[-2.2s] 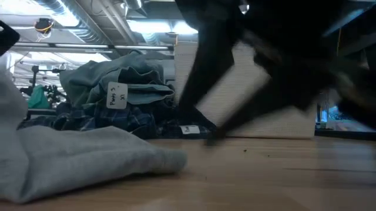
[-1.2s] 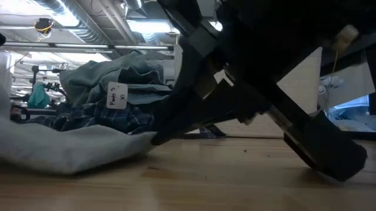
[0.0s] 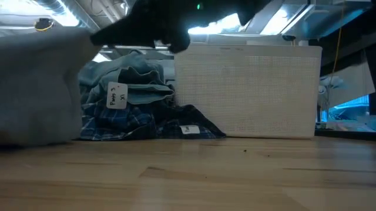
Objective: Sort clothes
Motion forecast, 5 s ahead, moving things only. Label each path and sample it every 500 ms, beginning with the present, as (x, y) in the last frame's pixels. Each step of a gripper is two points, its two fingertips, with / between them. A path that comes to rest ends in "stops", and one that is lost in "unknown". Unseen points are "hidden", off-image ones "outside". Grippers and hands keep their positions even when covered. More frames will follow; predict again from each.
grey garment: (38, 87) (49, 104) (60, 121) (70, 138) (70, 138) (70, 139) (76, 141) (86, 146) (90, 150) stops
robot's right gripper: (96, 38)/(96, 38) (91, 49)/(91, 49) (88, 42)/(92, 41) (96, 48)/(102, 42) (183, 121)/(162, 103) (150, 130)/(134, 106) (151, 149)/(137, 124) (178, 174)/(152, 136) (169, 129)/(141, 94) (196, 173)/(164, 133) (185, 166)/(157, 126)

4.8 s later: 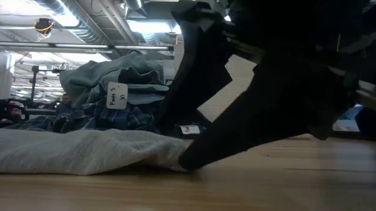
grey garment: (88, 151) (88, 151) (88, 152) (85, 153) (87, 152) (88, 151) (78, 142) (63, 115) (54, 111) (46, 118) (41, 120)
robot's right gripper: (187, 167)/(158, 127) (183, 166)/(156, 126) (183, 166)/(156, 126) (183, 167)/(156, 126) (183, 167)/(155, 126) (206, 180)/(178, 137) (185, 147)/(183, 143) (124, 61)/(124, 60) (90, 64)/(90, 64) (82, 85)/(84, 83) (86, 93)/(91, 84)

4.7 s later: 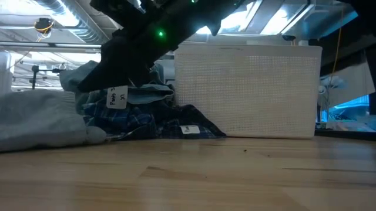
grey garment: (42, 121) (39, 120) (43, 122) (50, 125) (53, 126) (57, 126) (62, 129) (64, 131) (65, 133) (63, 133) (59, 131)
robot's left gripper: outside outside outside outside outside outside outside outside (10, 145)/(2, 142) (15, 144)/(5, 141) (12, 147)/outside
robot's right gripper: (83, 86)/(87, 82) (84, 91)/(86, 81) (44, 127)/(54, 107) (86, 167)/(86, 143) (79, 166)/(80, 142) (80, 163)/(83, 139) (51, 141)/(41, 101) (48, 168)/(39, 128) (68, 180)/(52, 145) (66, 184)/(48, 147) (72, 158)/(61, 131)

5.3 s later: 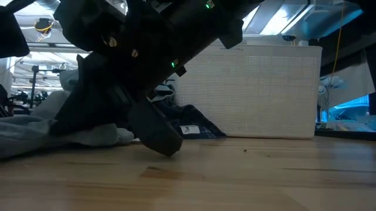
grey garment: (56, 129) (73, 110) (130, 55) (193, 19) (217, 35) hidden hidden hidden hidden hidden hidden
robot's left gripper: (17, 147)/(5, 142) outside outside outside outside outside (29, 55)/(16, 48) (57, 62)/(61, 62) (66, 65)/(71, 66) (105, 55)/(111, 56) (101, 113)/(103, 109)
robot's right gripper: (61, 142)/(59, 139) (76, 68)/(76, 68) outside outside (228, 42)/(228, 41) (234, 44)/(233, 41) (242, 25)/(237, 17) (282, 15)/(275, 5) (289, 60)/(279, 45) (263, 93)/(254, 72) (274, 90)/(263, 70)

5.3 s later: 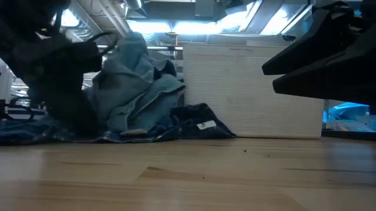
green sock: hidden hidden hidden hidden hidden hidden hidden (113, 43) (146, 32) (190, 16) hidden
robot's left gripper: (96, 132)/(95, 127) (108, 59)/(84, 34) (96, 38)/(95, 33) (77, 63)/(80, 62) (66, 82)/(70, 83) (80, 82)/(86, 83) (76, 95)/(80, 97) (94, 73)/(95, 73) outside (192, 9)/(193, 9) (195, 30)/(199, 27)
robot's right gripper: (274, 91)/(262, 71) (275, 95)/(263, 73) (276, 95)/(263, 74) (276, 96)/(263, 74) (276, 96)/(263, 75) (276, 96)/(263, 74) (276, 96)/(263, 75) (276, 97)/(264, 75) (277, 98)/(264, 76) (278, 101)/(264, 78) (278, 102)/(265, 79)

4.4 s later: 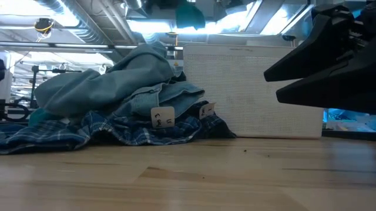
green sock: (48, 118) (48, 118) (48, 118) (48, 118) (48, 118) (48, 118) (48, 118) (62, 103) (98, 67) (173, 11) (201, 43)
robot's left gripper: (188, 4)/(188, 4) (197, 25)/(199, 24) (188, 36)/(198, 32) (137, 12)/(143, 3) (81, 54)/(87, 48) (54, 91)/(57, 93) (53, 107)/(52, 111) (58, 108)/(58, 108) (95, 61)/(95, 61) (166, 6)/(166, 6) (195, 26)/(197, 25)

